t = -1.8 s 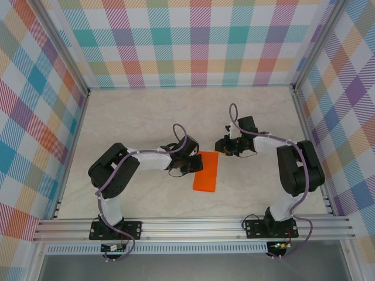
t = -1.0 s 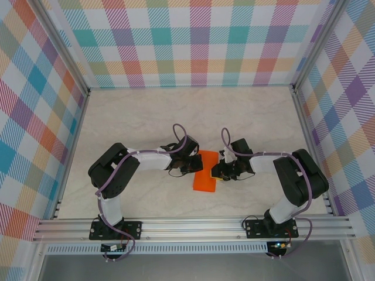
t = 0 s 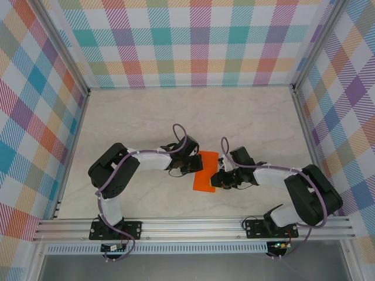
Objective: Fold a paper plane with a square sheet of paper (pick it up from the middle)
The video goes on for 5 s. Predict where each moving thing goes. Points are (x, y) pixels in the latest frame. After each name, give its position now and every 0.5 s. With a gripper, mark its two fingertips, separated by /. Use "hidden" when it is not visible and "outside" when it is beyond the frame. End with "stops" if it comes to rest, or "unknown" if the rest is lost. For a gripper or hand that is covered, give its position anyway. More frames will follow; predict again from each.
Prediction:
robot's left gripper: (201, 169)/(201, 169) (201, 169)/(201, 169) (201, 169)/(201, 169) (201, 169)/(201, 169) (201, 169)/(201, 169) (201, 170)/(201, 170) (193, 172)/(198, 171) (188, 180)/(195, 178) (190, 180)/(198, 177) (192, 182)/(199, 179) (195, 181)/(202, 177)
robot's right gripper: (209, 185)/(211, 185) (209, 189)/(211, 190) (209, 192)/(211, 193) (213, 185)/(218, 186) (216, 186)/(221, 188) (215, 183)/(222, 184) (215, 181)/(220, 183) (212, 179)/(215, 181) stops

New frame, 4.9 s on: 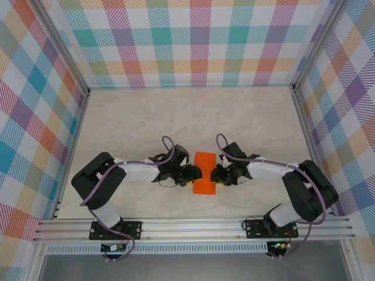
orange folded paper: (205, 173) (203, 168) (201, 162) (192, 155) (182, 155) (184, 162) (186, 163) (195, 162) (200, 162) stops
robot's left gripper: (195, 181)/(202, 178) (197, 179)/(202, 177) (201, 172)/(201, 172) (187, 144)/(187, 144) (183, 159)/(183, 159) (186, 165)/(187, 165) (185, 169)/(190, 167) (184, 167)/(191, 165) (183, 165)/(190, 162) (186, 161)/(193, 157) (188, 160)/(195, 156)
robot's right gripper: (211, 181)/(215, 182) (211, 180)/(215, 182) (214, 175)/(220, 178) (220, 169)/(228, 172) (221, 170)/(229, 173) (217, 169)/(229, 172) (209, 169)/(221, 172) (203, 175)/(215, 176) (207, 158)/(218, 161) (205, 157)/(214, 160) (205, 157)/(213, 160)

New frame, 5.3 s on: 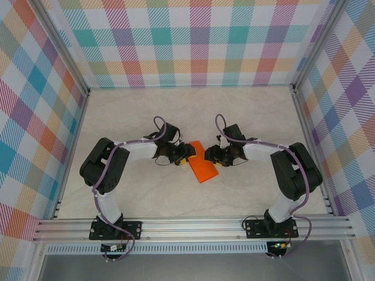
orange folded paper: (200, 162) (200, 162) (199, 161) (197, 159) (195, 162) (193, 165) stops
robot's left gripper: (188, 160)/(195, 155) (192, 158)/(196, 155) (196, 154)/(196, 154) (195, 151)/(195, 151) (197, 148)/(197, 148) (197, 160)/(199, 159) stops
robot's right gripper: (205, 159)/(213, 162) (205, 163)/(213, 166) (206, 165)/(212, 168) (211, 159)/(219, 163) (220, 164)/(229, 167) (210, 171)/(220, 172) (186, 183)/(199, 178) (183, 180)/(195, 175) (187, 176)/(193, 174) (186, 178)/(194, 175) (183, 180)/(195, 175)

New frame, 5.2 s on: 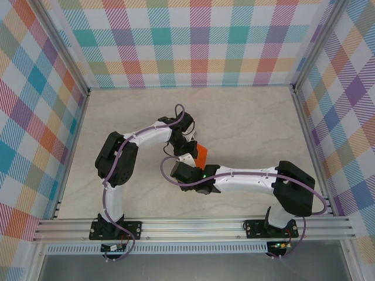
robot's left gripper: (195, 160)/(196, 160) (195, 160)/(196, 160) (193, 160)/(195, 160) (173, 154)/(183, 152) (171, 170)/(175, 169) (174, 171)/(179, 170) (177, 172)/(181, 171) (179, 169)/(182, 168) (184, 167)/(186, 166) (189, 166)/(190, 166) (191, 167)/(192, 167)
robot's right gripper: (182, 180)/(192, 175) (188, 180)/(194, 177) (190, 178)/(190, 178) (192, 180)/(193, 179) (196, 175)/(198, 175) (199, 175)/(200, 175) stops

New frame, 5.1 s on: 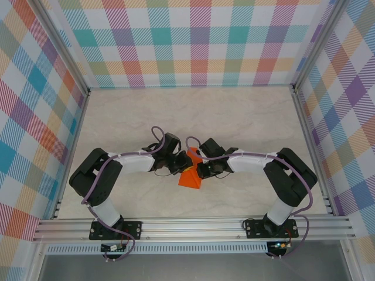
robot's right gripper: (199, 173)/(201, 173) (199, 173)/(201, 173) (198, 173)/(203, 172) (195, 172)/(196, 172) (193, 181)/(194, 181) (193, 181)/(195, 182) (194, 182)/(196, 183) (194, 183)/(196, 183) (197, 187)/(199, 187) (195, 185)/(196, 185) (197, 187)/(198, 188)

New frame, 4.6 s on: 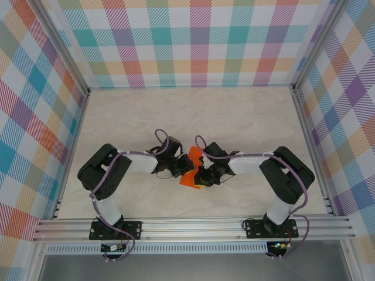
robot's left gripper: (193, 170)/(194, 170) (193, 170)/(194, 170) (193, 170)/(194, 170) (193, 170)/(194, 169) (194, 171)/(195, 170) (195, 175)/(196, 175) (193, 173)/(194, 172) (190, 167)/(191, 166) (184, 158)/(186, 157) (187, 159)/(189, 158) (189, 168)/(190, 168)

